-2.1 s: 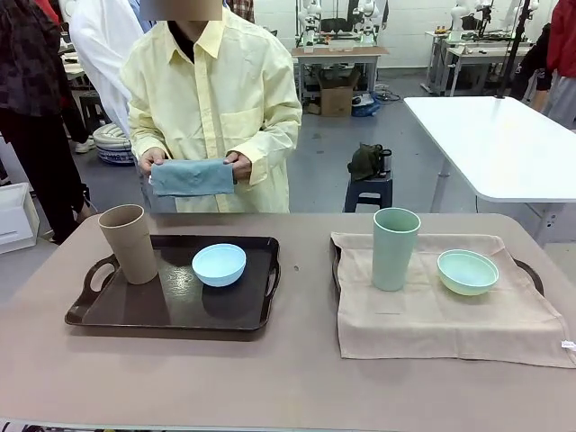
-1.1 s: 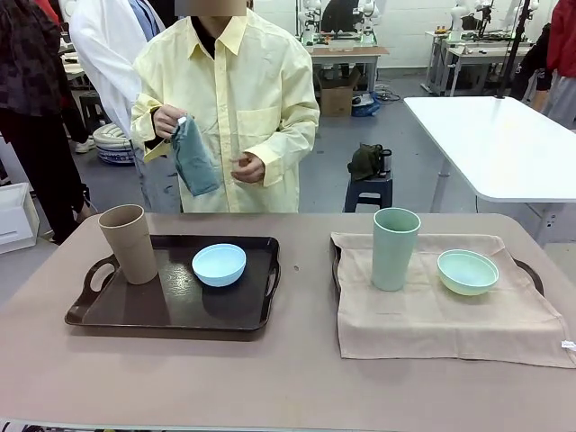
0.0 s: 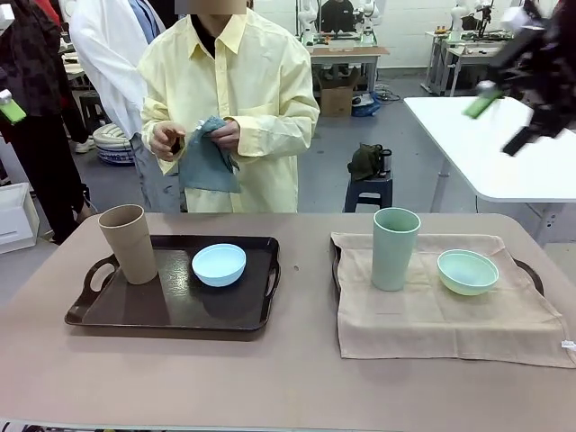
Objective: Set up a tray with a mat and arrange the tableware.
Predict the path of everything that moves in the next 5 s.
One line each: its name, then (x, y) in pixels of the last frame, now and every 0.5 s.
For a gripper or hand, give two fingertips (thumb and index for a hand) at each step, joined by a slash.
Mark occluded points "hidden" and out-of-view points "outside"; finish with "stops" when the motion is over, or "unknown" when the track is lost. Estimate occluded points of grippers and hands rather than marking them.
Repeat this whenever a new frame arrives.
teal cloth mat: (208, 158) (203, 164) (203, 170) (205, 170) (207, 170) (196, 159) (185, 146) (193, 147) (195, 149) (207, 160) (211, 166)
hand on the left: (184, 134)/(174, 149) (200, 121)/(195, 132) (202, 126)/(194, 134) (178, 130)/(171, 138) (155, 134)/(148, 141) (148, 100)/(144, 109) (149, 67)/(146, 77) (170, 61)/(163, 70) (188, 71)/(179, 77) (212, 96)/(202, 101) (207, 106)/(200, 112)
hand on the right: (212, 134)/(213, 139) (208, 131)/(203, 141) (206, 133)/(203, 144) (236, 135)/(235, 146) (265, 138)/(267, 149) (263, 164)/(265, 172) (257, 189)/(260, 195) (256, 193)/(258, 201) (237, 149)/(233, 157) (211, 104)/(208, 114) (212, 112)/(209, 120)
robot's left gripper: (18, 122)/outside (48, 149)/(19, 144) (41, 177)/(12, 174) (48, 174)/(20, 170) (48, 179)/(31, 165) (50, 196)/(71, 184) (68, 193)/(98, 183) (64, 192)/(94, 182) (43, 195)/(76, 175) (59, 229)/(84, 204) (65, 239)/(91, 220)
robot's right gripper: (499, 152)/(462, 120) (400, 151)/(360, 132) (367, 178)/(330, 159) (372, 172)/(334, 156) (323, 196)/(275, 191) (302, 207)/(257, 204) (301, 218)/(258, 215) (300, 217)/(256, 214) (300, 218)/(257, 215) (287, 233)/(244, 230) (274, 248)/(234, 247)

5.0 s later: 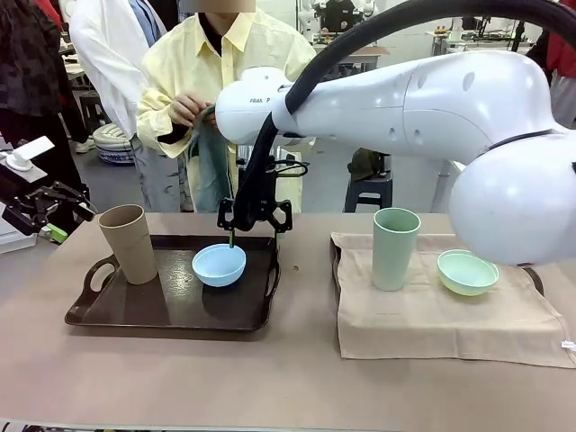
brown cup: (130, 244) (130, 244) (130, 244) (130, 244) (131, 244) (134, 245) (137, 245) (140, 245) (142, 246) (148, 247) (156, 248)
teal cloth mat: (211, 166) (209, 172) (210, 175) (210, 175) (209, 176) (212, 178) (213, 181) stops
hand on the left: (207, 106)/(200, 112) (206, 115)/(202, 123) (207, 121)/(203, 129) (208, 120)/(204, 128) (208, 121)/(204, 128) (208, 124)/(204, 132) (208, 130)/(205, 138) (208, 135)/(206, 143) (208, 141)/(206, 150) (204, 143)/(200, 151) (196, 141)/(191, 150)
hand on the right: (212, 112)/(209, 120) (214, 119)/(210, 127) (217, 123)/(212, 131) (217, 123)/(213, 131) (217, 125)/(212, 133) (218, 128)/(214, 136) (219, 133)/(215, 141) (221, 138)/(216, 146) (224, 144)/(219, 152) (231, 148)/(227, 156) (241, 151)/(237, 159)
robot's left gripper: (65, 239)/(91, 220) (71, 242)/(100, 225) (74, 241)/(102, 224) (91, 251)/(116, 232) (98, 257)/(121, 236) (107, 260)/(130, 238) (121, 258)/(140, 236) (138, 251)/(142, 247) (138, 256)/(145, 249) (131, 260)/(149, 243) (140, 255)/(148, 248)
robot's right gripper: (274, 248)/(234, 247) (270, 251)/(230, 251) (270, 252)/(230, 251) (274, 260)/(235, 262) (267, 262)/(229, 265) (264, 260)/(227, 264) (263, 260)/(225, 264) (256, 264)/(230, 267) (244, 263)/(237, 264) (240, 258)/(237, 258) (240, 258)/(237, 258)

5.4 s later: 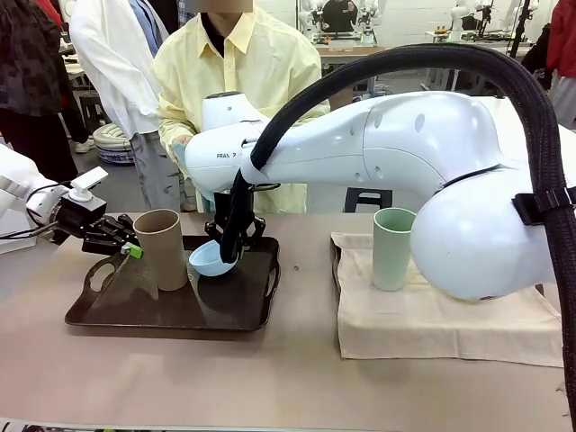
teal cloth mat: (217, 182) (216, 182) (216, 182) (220, 186) (223, 190) (223, 189) (222, 177) (224, 153) (229, 140) (228, 157) (226, 185)
hand on the left: (189, 139)/(184, 149) (187, 140)/(182, 149) (185, 140)/(180, 149) (172, 142)/(167, 151) (159, 141)/(157, 152) (148, 138)/(154, 153) (143, 121)/(153, 136) (141, 88)/(155, 101) (151, 71)/(163, 85) (151, 89)/(163, 100) (149, 126)/(162, 132)
hand on the right: (249, 153)/(246, 162) (251, 155)/(247, 163) (252, 156)/(248, 165) (264, 156)/(261, 165) (275, 156)/(271, 166) (282, 150)/(276, 161) (289, 125)/(281, 137) (297, 86)/(288, 97) (302, 76)/(289, 87) (299, 96)/(286, 107) (292, 132)/(283, 142)
robot's left gripper: (142, 255)/(148, 250) (130, 257)/(148, 242) (131, 259)/(153, 238) (143, 259)/(165, 236) (153, 259)/(175, 236) (155, 268)/(179, 245) (153, 269)/(178, 246) (150, 271)/(175, 248) (156, 269)/(177, 246) stops

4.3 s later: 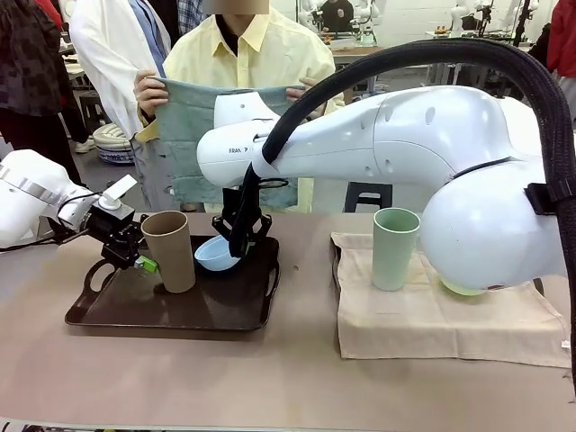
brown cup: (170, 251) (170, 251) (174, 250) (182, 250) (184, 246) (158, 221) (124, 174) (110, 148) (106, 142) stops
light blue bowl: (220, 252) (220, 252) (221, 252) (222, 251) (223, 251) (216, 234) (210, 207) (212, 196) (218, 196) stops
teal cloth mat: (229, 146) (226, 175) (226, 193) (224, 203) (221, 203) (217, 196) (217, 179) (216, 171) (213, 171) (189, 211) (182, 245)
hand on the left: (153, 74)/(166, 86) (148, 112)/(160, 120) (149, 141)/(162, 149) (152, 157)/(160, 166) (150, 159)/(157, 168) (140, 148)/(151, 158) (135, 124)/(145, 133) (132, 110)/(140, 120) (128, 106)/(134, 119) (90, 183)/(100, 197) (61, 243)/(68, 257)
hand on the right: (302, 80)/(287, 92) (294, 120)/(284, 130) (292, 149)/(284, 159) (292, 166)/(284, 177) (290, 168)/(283, 180) (289, 155)/(280, 166) (292, 128)/(281, 139) (291, 120)/(282, 131) (288, 127)/(280, 139) (281, 194)/(274, 207) (269, 243)/(261, 259)
robot's left gripper: (156, 269)/(177, 247) (156, 269)/(178, 247) (164, 264)/(184, 241) (180, 267)/(201, 245) (195, 263)/(200, 258) (165, 247)/(184, 228) (128, 195)/(148, 172) (114, 163)/(135, 139) stops
robot's right gripper: (245, 253)/(242, 253) (245, 253)/(242, 253) (245, 253)/(242, 253) (246, 253)/(243, 253) (247, 252)/(244, 253) (244, 245)/(241, 245) (236, 204)/(233, 204) (251, 198)/(247, 198) stops

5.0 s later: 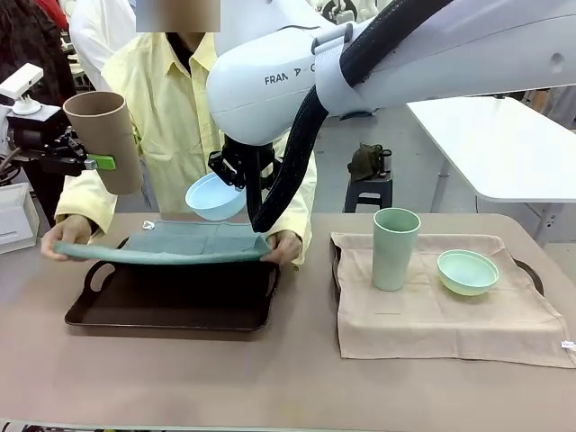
brown cup: (106, 142) (106, 142) (106, 142) (106, 142) (106, 142) (106, 142) (112, 158) (123, 184) (133, 211) (141, 226) (149, 235)
light blue bowl: (217, 195) (217, 195) (217, 195) (217, 195) (217, 195) (217, 197) (218, 210) (220, 228) (222, 246) (222, 255) (222, 257)
teal cloth mat: (182, 245) (172, 281) (175, 294) (177, 287) stops
hand on the left: (61, 243)/(68, 257) (42, 284)/(30, 289) (80, 257)/(67, 268) (123, 230)/(112, 234) (137, 207)/(131, 212) outside outside outside outside outside outside
hand on the right: (269, 243)/(261, 259) (265, 290)/(276, 298) (275, 261)/(292, 277) (275, 230)/(279, 237) (286, 206)/(286, 213) outside outside outside outside outside outside
robot's left gripper: (115, 164)/(135, 141) (115, 164)/(135, 141) (115, 164)/(135, 141) (115, 164)/(135, 141) (115, 164)/(135, 141) (115, 164)/(135, 141) (124, 190)/(143, 166) (138, 232)/(157, 210) (140, 235)/(158, 213) (145, 245)/(162, 224) (155, 255)/(172, 234)
robot's right gripper: (249, 199)/(245, 199) (249, 200)/(245, 199) (249, 200)/(245, 199) (249, 200)/(245, 199) (249, 200)/(245, 199) (249, 200)/(245, 199) (242, 215)/(239, 214) (248, 253)/(245, 252) (249, 257)/(246, 256) (242, 262)/(239, 261) (245, 265)/(242, 264)

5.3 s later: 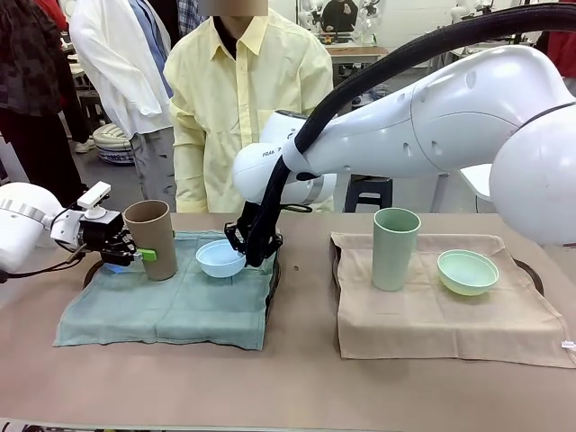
robot's left gripper: (154, 257)/(173, 235) (151, 257)/(171, 234) (135, 255)/(155, 234) (104, 249)/(123, 230) (88, 242)/(98, 223) (87, 221)/(80, 199) (87, 180)/(64, 159) (88, 182)/(65, 161) (88, 182)/(65, 161) (86, 182)/(62, 162) (67, 201)/(38, 198)
robot's right gripper: (249, 266)/(239, 264) (263, 268)/(231, 263) (282, 251)/(244, 248) (302, 242)/(260, 240) (316, 230)/(271, 228) (336, 219)/(289, 216) (344, 197)/(293, 194) (343, 198)/(292, 195) (343, 198)/(292, 196) (344, 197)/(293, 194) (402, 189)/(351, 168)

